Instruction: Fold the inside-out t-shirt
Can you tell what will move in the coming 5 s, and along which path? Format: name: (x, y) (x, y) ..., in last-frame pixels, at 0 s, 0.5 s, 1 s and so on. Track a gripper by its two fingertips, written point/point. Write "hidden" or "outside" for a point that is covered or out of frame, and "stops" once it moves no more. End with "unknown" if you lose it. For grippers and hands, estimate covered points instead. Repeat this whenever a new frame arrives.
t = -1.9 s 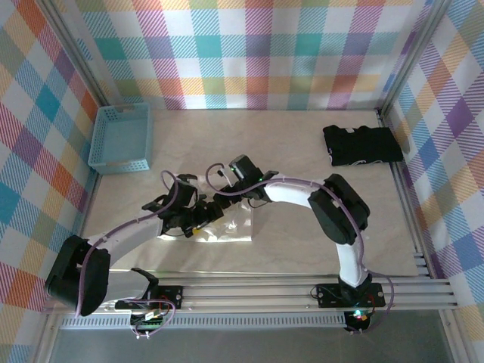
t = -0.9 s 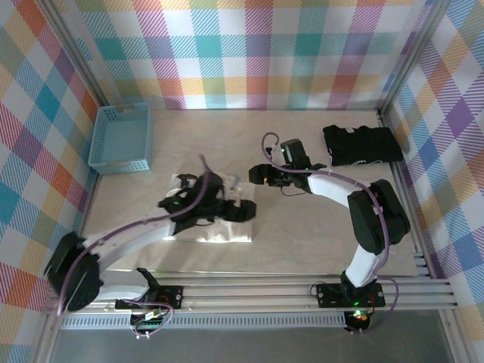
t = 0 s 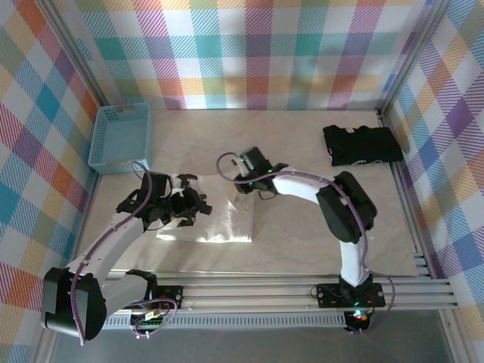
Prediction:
white t-shirt with black print: (207, 209) (207, 209) (207, 209) (229, 212) (244, 215) (244, 215) (244, 215) (243, 212) (246, 196) (253, 153) (252, 133)
robot's left gripper: (178, 211)/(196, 200) (185, 212)/(204, 204) (171, 205)/(190, 194) (215, 236)/(234, 231) (219, 171)/(238, 168) (231, 169)/(248, 169) (240, 172)/(249, 172) (246, 174)/(247, 174) (234, 161)/(234, 160) (229, 111)/(230, 111) (223, 152)/(224, 152)
robot's right gripper: (239, 182)/(245, 179) (248, 182)/(260, 180) (231, 215)/(237, 214) (254, 174)/(265, 173) (280, 198)/(299, 199) (275, 197)/(293, 202) (278, 196)/(291, 202) (284, 197)/(288, 199) (279, 168)/(279, 168) (279, 111)/(279, 111) (281, 147)/(281, 147)

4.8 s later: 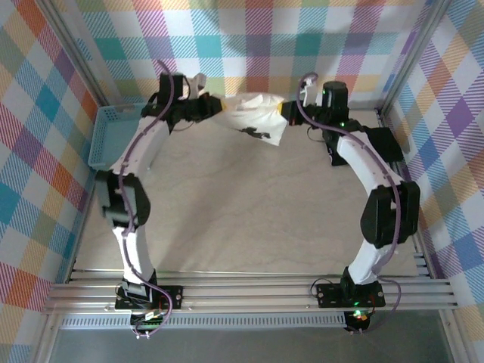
white t-shirt with black print: (253, 116) (250, 158) (247, 200) (244, 200) (244, 200) (244, 200) (266, 175) (316, 137) (342, 132) (356, 137) (359, 140)
robot's left gripper: (224, 107)/(224, 107) (228, 195)/(229, 195) (216, 192)/(217, 192) (196, 187)/(214, 183) (211, 202)/(228, 197) (213, 205)/(230, 200) (197, 181)/(217, 178) (190, 184)/(210, 181) (191, 188)/(212, 185) stops
robot's right gripper: (280, 107)/(281, 107) (283, 188)/(284, 188) (270, 178)/(271, 178) (271, 174)/(284, 175) (262, 190)/(278, 195) (254, 194)/(262, 197) (282, 171)/(285, 171) (328, 122)/(331, 121) (352, 121)/(355, 119) (373, 133)/(384, 132) (370, 132)/(396, 131)

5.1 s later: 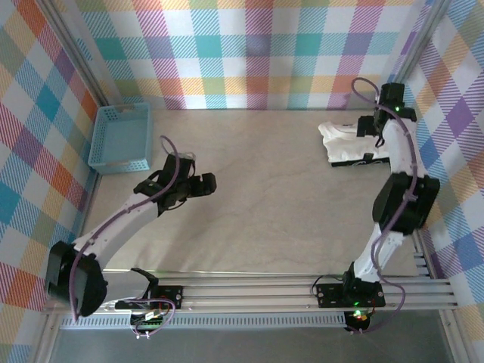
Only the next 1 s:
robot's left gripper: (188, 185)/(210, 182) (136, 191)/(165, 184) (145, 187)/(171, 182)
robot's right gripper: (365, 131)/(392, 132) (326, 187)/(351, 192) (323, 174)/(349, 176)

